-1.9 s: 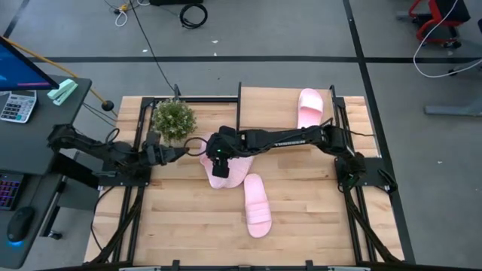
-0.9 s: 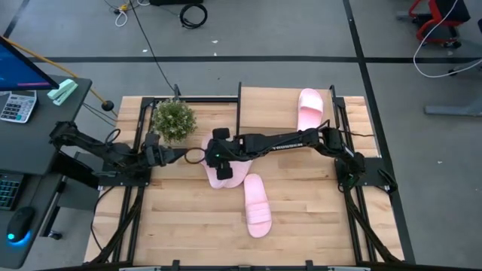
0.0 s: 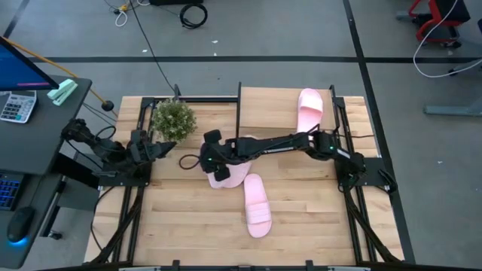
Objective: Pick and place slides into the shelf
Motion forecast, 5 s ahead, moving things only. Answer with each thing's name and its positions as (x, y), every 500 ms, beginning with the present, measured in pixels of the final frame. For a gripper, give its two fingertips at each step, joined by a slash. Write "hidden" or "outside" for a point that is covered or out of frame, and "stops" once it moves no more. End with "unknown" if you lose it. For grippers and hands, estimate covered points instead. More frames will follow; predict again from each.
pink slide sandal: (214, 161) (214, 161) (214, 161) (213, 161) (211, 152) (225, 122) (242, 109) (257, 113) (269, 113) (280, 113) (282, 112)
robot's left gripper: (176, 143)/(171, 143) (176, 142)/(171, 142) (176, 142)/(171, 142) (177, 142)/(172, 143) (177, 143)/(172, 143) (177, 142)/(172, 142) (177, 142)/(172, 143) (177, 142)/(172, 143) (176, 137)/(173, 138) (176, 126)/(174, 127) (181, 128)/(181, 129)
robot's right gripper: (208, 159)/(205, 148) (212, 156)/(208, 147) (211, 150)/(211, 149) (209, 147)/(209, 147) (211, 140)/(211, 139) (235, 105)/(235, 104) (253, 92)/(253, 91) (276, 105)/(276, 104) (285, 106)/(285, 105) (286, 100)/(286, 100) (287, 99)/(287, 98)

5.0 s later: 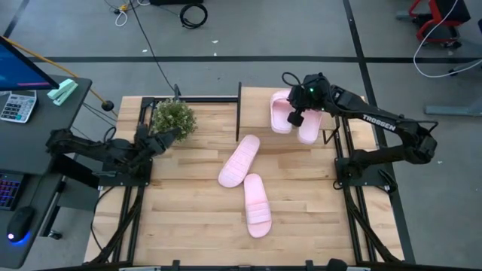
pink slide sandal: (282, 112) (286, 113) (289, 114) (292, 113) (293, 113) (293, 112) (296, 110) stops
pink slide sandal: (310, 116) (312, 116) (314, 116) (316, 116) (317, 115) (318, 115) stops
robot's right gripper: (287, 99)/(287, 98) (291, 102)/(291, 101) (296, 101)/(296, 100) (299, 101)/(299, 101) (301, 100)/(301, 100) (301, 100)/(302, 100) (304, 96)/(304, 95) (302, 101)/(303, 100) (303, 106)/(305, 101) (298, 108)/(301, 101) (278, 128)/(279, 120)

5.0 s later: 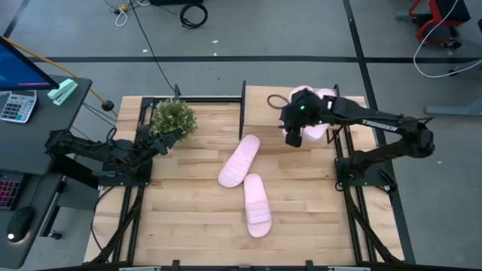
pink ribbed slide sandal: (258, 205) (258, 205) (258, 205) (258, 205) (258, 205) (258, 205) (258, 205) (258, 207) (259, 211) (254, 183) (258, 142)
robot's left gripper: (182, 129)/(183, 130) (182, 129)/(183, 130) (188, 140)/(188, 142) (196, 161)/(196, 164) (194, 182)/(193, 185) (193, 186)/(191, 190) stops
robot's right gripper: (278, 128)/(279, 120) (273, 142)/(273, 141) (284, 159)/(284, 159) (284, 186)/(284, 185) (259, 210)/(258, 206) (254, 215)/(253, 207) (252, 211)/(251, 203) (255, 216)/(254, 210) (257, 217)/(257, 216) (246, 192)/(246, 192) (257, 141)/(257, 140)

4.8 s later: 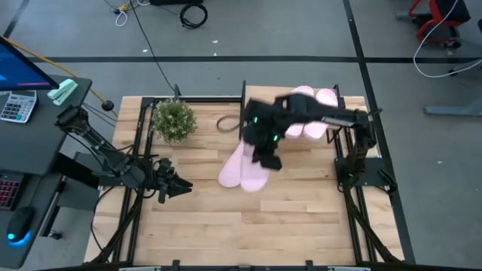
pink ribbed slide sandal: (255, 156) (263, 120) (269, 105) (272, 112) (275, 118) (278, 117) (280, 115) stops
robot's left gripper: (193, 186)/(192, 191) (193, 181)/(193, 186) (193, 176)/(193, 180) stops
robot's right gripper: (254, 161)/(253, 160) (260, 122)/(260, 122) (267, 105)/(267, 105) (270, 120)/(270, 120) (274, 120)/(274, 120) (279, 120)/(279, 120) (282, 116)/(282, 115) (283, 114)/(282, 114) (285, 120)/(284, 119) (284, 121)/(284, 121) (276, 120)/(276, 119)

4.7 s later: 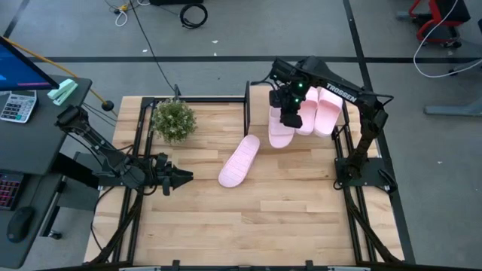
pink ribbed slide sandal: (282, 120) (282, 116) (281, 113) (281, 110) stops
robot's right gripper: (283, 123)/(283, 122) (271, 115)/(271, 115) (280, 111)/(280, 110) (280, 113)/(280, 113) (278, 111)/(278, 110) (279, 110)/(279, 107) (282, 112)/(282, 106) (277, 109)/(277, 101) (262, 124)/(261, 116) (252, 164)/(249, 157) (249, 187)/(247, 179)

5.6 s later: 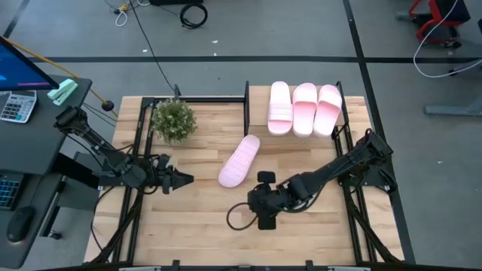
pink ribbed slide sandal: (239, 161) (239, 161) (239, 161) (239, 161) (240, 162) (241, 162) (239, 163) (234, 164) (233, 118) (252, 110) (256, 111)
robot's left gripper: (194, 177)/(194, 180) (197, 174)/(199, 174) (207, 176)/(210, 175) (212, 174)/(216, 173) (223, 177)/(230, 179) (226, 177)/(233, 180) (236, 181)/(239, 182) (230, 188)/(231, 189) (229, 143)/(231, 144) (256, 129)/(258, 129) (252, 121)/(255, 121)
robot's right gripper: (252, 206)/(252, 198) (249, 201)/(250, 192) (247, 194)/(248, 185) (247, 196)/(248, 188) (245, 199)/(246, 191) (246, 201)/(247, 193) (245, 199)/(246, 191) (257, 202)/(257, 197) (274, 197)/(275, 191) (277, 197)/(277, 191) (283, 205)/(283, 200)

